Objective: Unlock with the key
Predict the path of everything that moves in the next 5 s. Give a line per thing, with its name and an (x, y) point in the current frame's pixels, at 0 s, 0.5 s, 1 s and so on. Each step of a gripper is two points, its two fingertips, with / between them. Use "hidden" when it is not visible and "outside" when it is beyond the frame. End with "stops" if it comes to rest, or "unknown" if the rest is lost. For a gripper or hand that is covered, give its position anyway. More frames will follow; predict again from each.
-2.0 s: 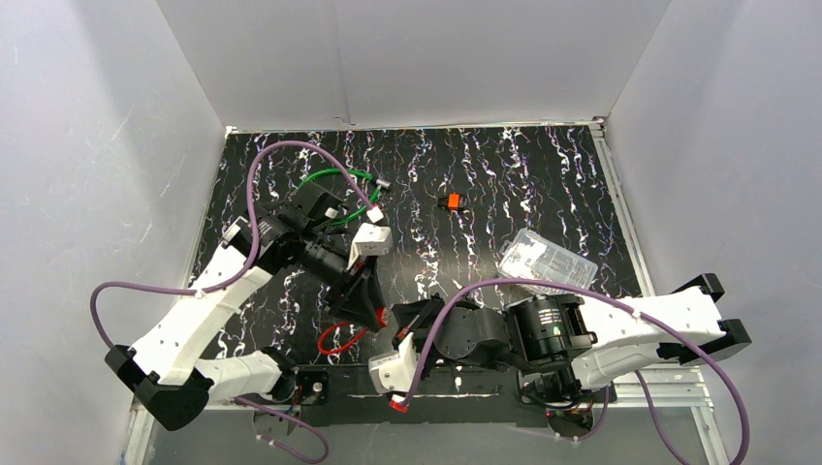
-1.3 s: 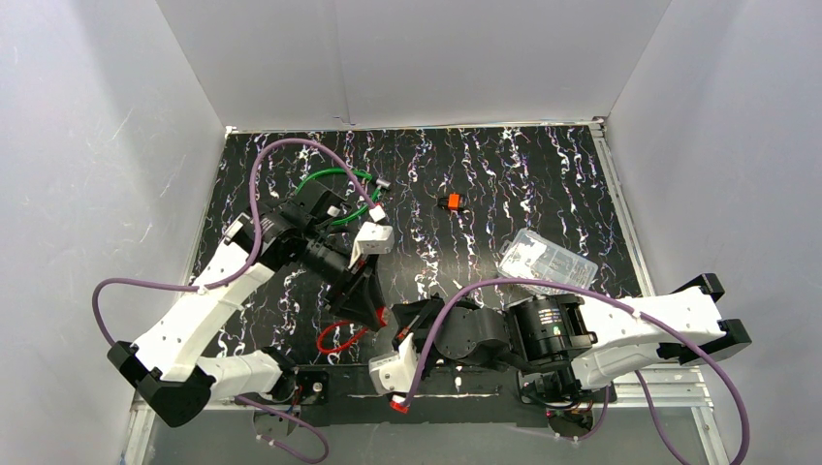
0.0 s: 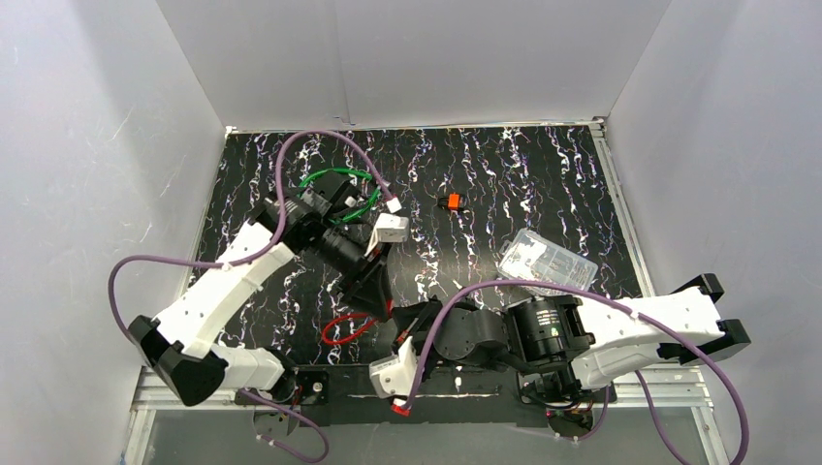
small silver key: (393, 310) (404, 309) (416, 308) (409, 306) (402, 304) (408, 309) (413, 309) stops
left gripper: (383, 321)/(392, 303) (381, 322)/(390, 304) (379, 324)/(389, 304) (376, 325)/(387, 304) (372, 326)/(384, 304) (382, 327)/(396, 305) (387, 325)/(402, 304) (385, 328)/(398, 310) (378, 334)/(389, 321) (374, 341)/(386, 328) (368, 340)/(382, 324)
right gripper: (392, 310)/(394, 317) (406, 307)/(407, 313) (420, 304)/(420, 310) (412, 303)/(412, 308) (403, 302)/(403, 307) (409, 307)/(409, 314) (413, 312)/(413, 318) (428, 310)/(428, 316) (449, 304)/(449, 309) (462, 298)/(462, 303) (461, 293)/(461, 298)

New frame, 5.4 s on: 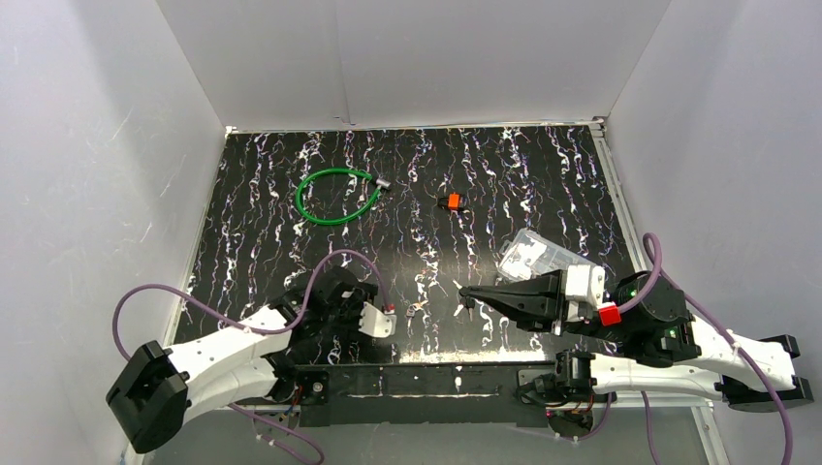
red cable padlock: (360, 316) (360, 316) (358, 317) (354, 321) (353, 322) (356, 322) (358, 322) (365, 318) (377, 308) (384, 304) (385, 307)
left gripper: (363, 339)/(379, 321) (373, 338)/(385, 320) (375, 338)/(387, 321) (373, 340)/(384, 324) (370, 339)/(382, 326) (367, 336)/(380, 324) (364, 333)/(378, 322) (366, 328)/(379, 318) (377, 318)/(387, 310) (384, 315)/(391, 307) (386, 318)/(392, 309)
right gripper: (460, 289)/(460, 294) (466, 284)/(466, 290) (469, 282)/(469, 288) (470, 282)/(470, 288) (471, 282)/(471, 287) (473, 281)/(473, 286) (475, 279)/(475, 285) (469, 284)/(469, 289) (450, 295)/(451, 301) (430, 304)/(430, 311) (417, 303)/(417, 309)

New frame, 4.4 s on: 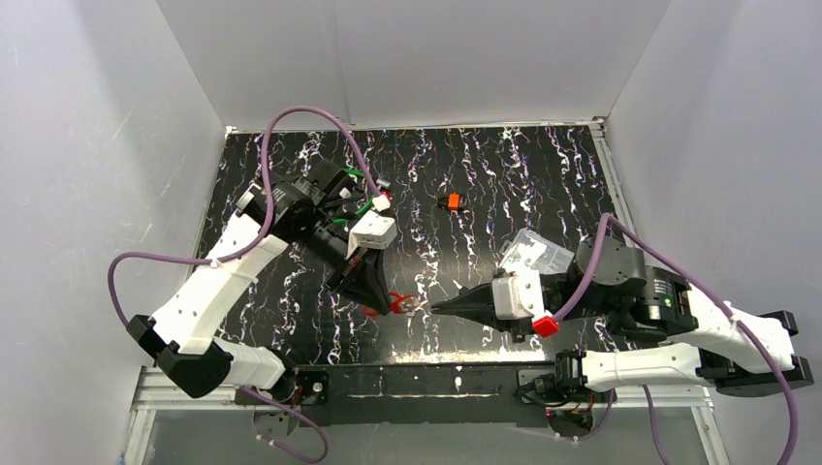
right gripper: (432, 304)/(432, 311) (418, 303)/(418, 310) (406, 302)/(406, 309) (405, 307)/(405, 313) (405, 308)/(405, 314) (405, 310)/(405, 316) (407, 312)/(407, 317) (410, 311)/(410, 317) stops

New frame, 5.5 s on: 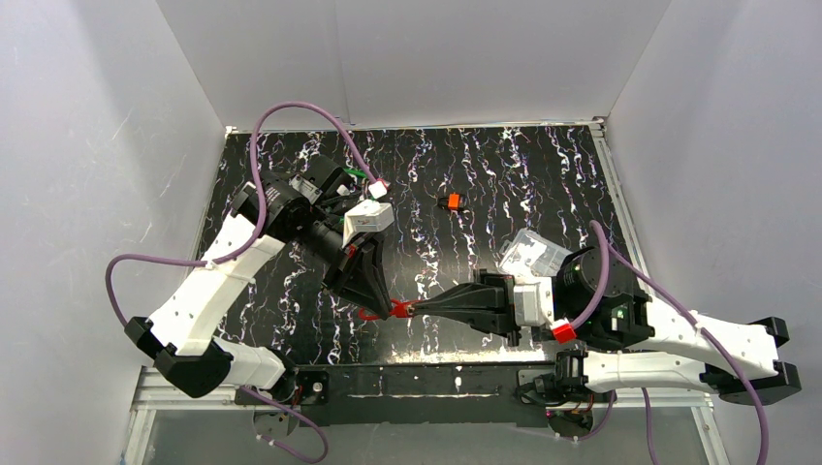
right gripper: (412, 304)/(412, 311) (412, 305)/(412, 311) (411, 307)/(411, 312) (411, 307)/(411, 312) (411, 308)/(411, 313) (413, 304)/(413, 311) (419, 296)/(419, 306) (425, 288)/(425, 301) (432, 281)/(431, 296) (434, 278)/(433, 295) (422, 292)/(421, 303)

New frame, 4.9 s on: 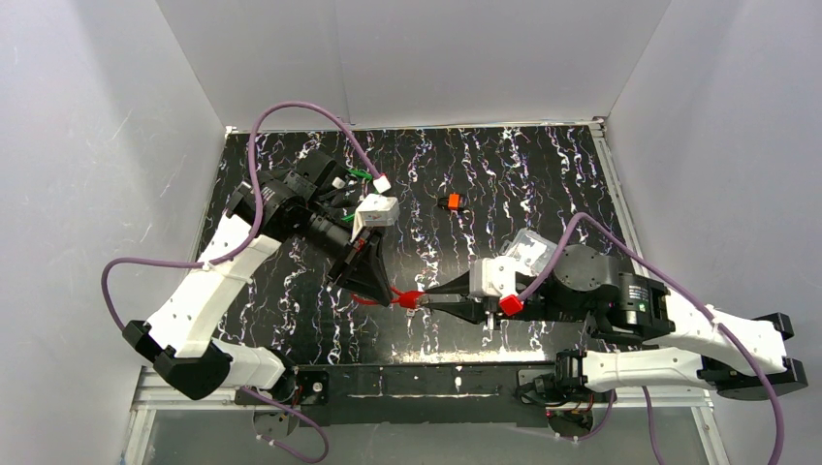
red cable padlock: (388, 297) (389, 294) (389, 292) (411, 313) (415, 314) (416, 310) (410, 309) (401, 301) (391, 293) (385, 284) (387, 275)
small silver key: (424, 301) (422, 299) (420, 297) (416, 301) (413, 299) (411, 296) (411, 295) (412, 292) (413, 291) (412, 285) (410, 274)
left gripper: (387, 306)/(393, 297) (384, 301)/(390, 293) (381, 295)/(388, 289) (385, 309)/(392, 279) (399, 318)/(405, 281) (418, 327)/(421, 286) (421, 322)/(419, 289) (415, 310)/(413, 287) (409, 305)/(410, 285) (408, 296)/(408, 279) (406, 290)/(409, 268)
right gripper: (423, 292)/(421, 303) (421, 293)/(420, 301) (419, 294)/(419, 299) (413, 296)/(414, 301) (410, 294)/(412, 299) (408, 290)/(409, 295) (407, 288)/(408, 293) (411, 288)/(412, 294) (420, 287)/(414, 304) (418, 287)/(409, 315) (402, 282)/(396, 301)

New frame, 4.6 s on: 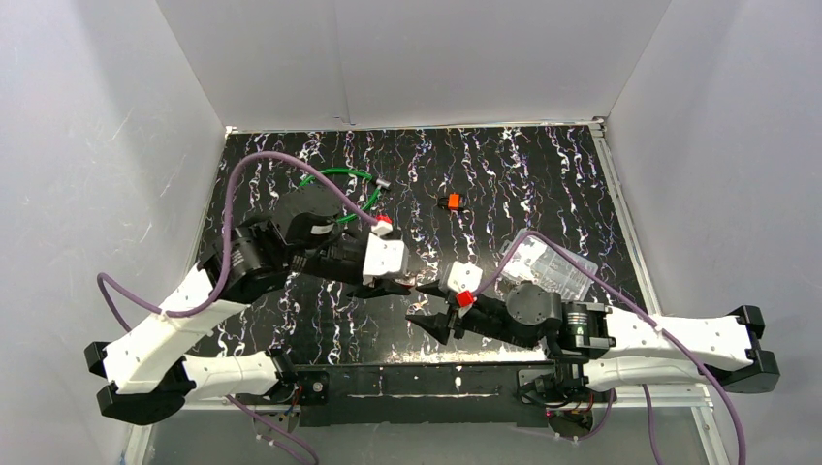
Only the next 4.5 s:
red cable padlock: (385, 281) (387, 274) (389, 266) (391, 262) (392, 259) (383, 272) (374, 284) (372, 284) (371, 282) (370, 275)
small silver key: (411, 283) (410, 272) (410, 262) (411, 254) (413, 250) (406, 267) (400, 284) (397, 284) (395, 282) (394, 276)
left gripper: (410, 293)/(408, 276) (405, 289)/(410, 267) (401, 285)/(411, 257) (407, 276)/(409, 250) (412, 270)/(409, 246) (402, 282)/(400, 263) (393, 293)/(393, 278) (391, 291)/(392, 277) (389, 288)/(390, 275) (387, 281)/(388, 268)
right gripper: (415, 288)/(406, 316) (399, 280)/(393, 297) (383, 272)/(380, 279) (388, 272)/(387, 278) (392, 271)/(390, 277) (426, 257)/(419, 275) (420, 257)/(410, 283) (402, 271)/(398, 286) (393, 279)/(393, 285) (393, 273)/(393, 278)

